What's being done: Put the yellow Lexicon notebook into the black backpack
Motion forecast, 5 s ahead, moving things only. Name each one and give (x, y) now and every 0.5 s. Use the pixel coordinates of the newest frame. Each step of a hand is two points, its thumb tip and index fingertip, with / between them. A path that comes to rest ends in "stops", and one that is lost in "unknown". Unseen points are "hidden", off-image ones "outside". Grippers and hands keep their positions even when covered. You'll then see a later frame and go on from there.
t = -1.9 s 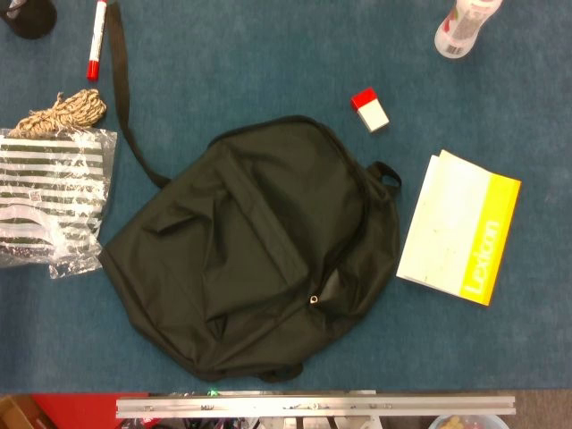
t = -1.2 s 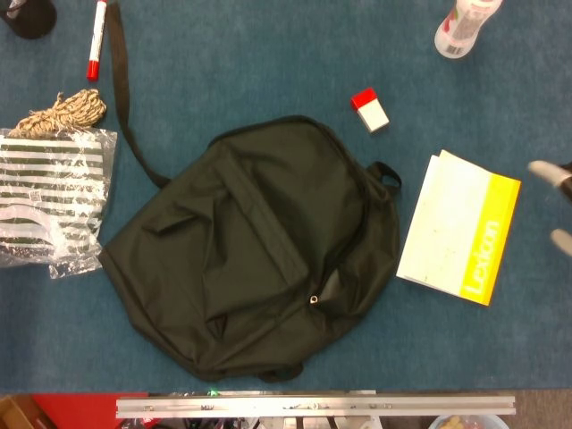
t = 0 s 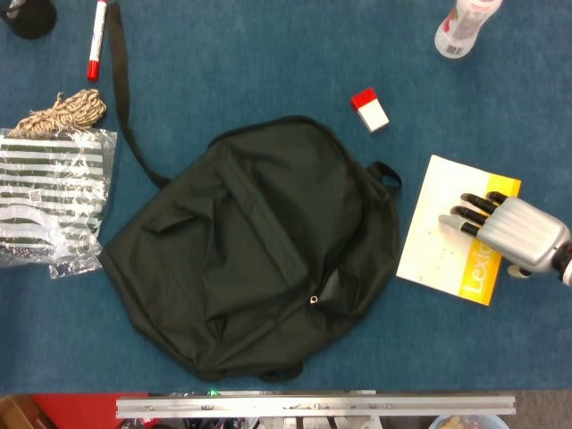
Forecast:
yellow and white Lexicon notebook: (459, 230) (459, 230) (450, 222) (429, 200) (426, 177) (444, 153) (518, 140) (547, 135) (559, 133) (567, 133) (570, 128)
left robot hand: outside outside outside outside outside outside (106, 226)/(138, 177) (176, 233)/(228, 187) (222, 240)/(285, 200) (244, 232)/(310, 191) (277, 226)/(346, 187)
right robot hand: (509, 269)/(441, 218) (509, 257)/(440, 213) (494, 247)/(435, 208) (466, 223)/(412, 186) (455, 196)/(424, 172) (462, 161)/(448, 148) (546, 131)/(535, 104) (568, 130)/(566, 103) outside outside outside

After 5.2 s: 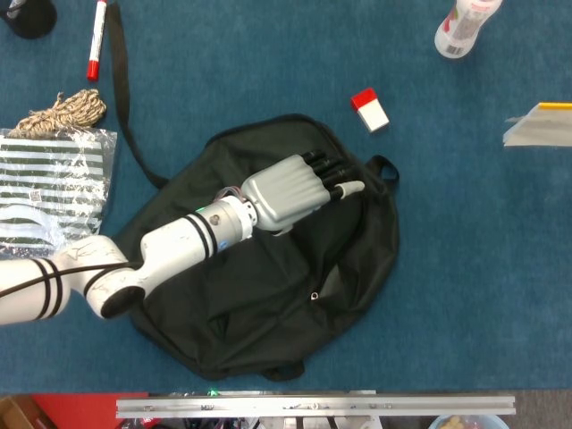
yellow and white Lexicon notebook: (570, 125) (570, 125) (570, 128) (546, 137) (462, 159) (390, 168) (347, 171) (341, 177) (340, 180) (329, 173) (298, 179)
small yellow ball: hidden hidden hidden hidden (298, 189) (288, 180) hidden hidden (285, 179) (285, 179) hidden
left robot hand: (291, 224)/(362, 186) (315, 207)/(375, 181) (317, 191)/(335, 186) (307, 197)/(317, 195) (277, 179)/(294, 168) (256, 178)/(273, 161) (252, 180)/(269, 162) (249, 176)/(266, 157) (250, 178)/(268, 158) (248, 180)/(267, 161) (252, 183)/(270, 165)
right robot hand: outside outside outside (570, 139)/(570, 107) (500, 151)/(490, 125) (424, 157)/(417, 132) (385, 158)/(381, 131) (381, 162)/(382, 134) (379, 168)/(383, 143) (365, 161)/(369, 137) (328, 165)/(333, 143)

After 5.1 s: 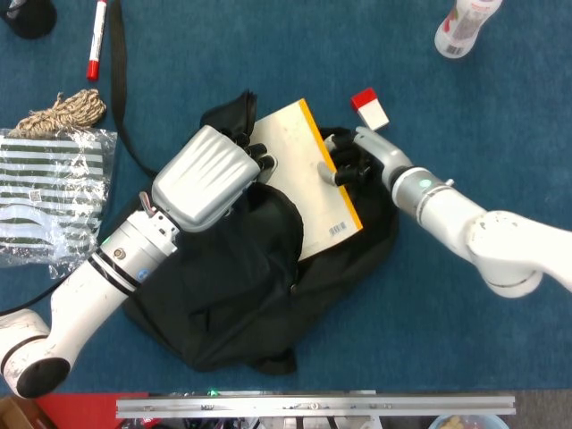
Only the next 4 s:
yellow and white Lexicon notebook: (291, 180) (277, 198) (243, 213) (246, 206) hidden hidden hidden hidden hidden
small yellow ball: hidden hidden (289, 178) (299, 169) hidden hidden hidden hidden hidden
left robot hand: (253, 183)/(271, 165) (251, 182)/(269, 164) (239, 177)/(256, 158) (238, 177)/(257, 156) (250, 191)/(290, 140) (231, 178)/(275, 99) (142, 164)/(165, 82) outside outside
right robot hand: (321, 165)/(325, 144) (306, 181)/(309, 160) (286, 200)/(277, 175) (319, 184)/(300, 135) (404, 144)/(388, 83) (483, 121)/(473, 48) (549, 137)/(533, 70) outside outside

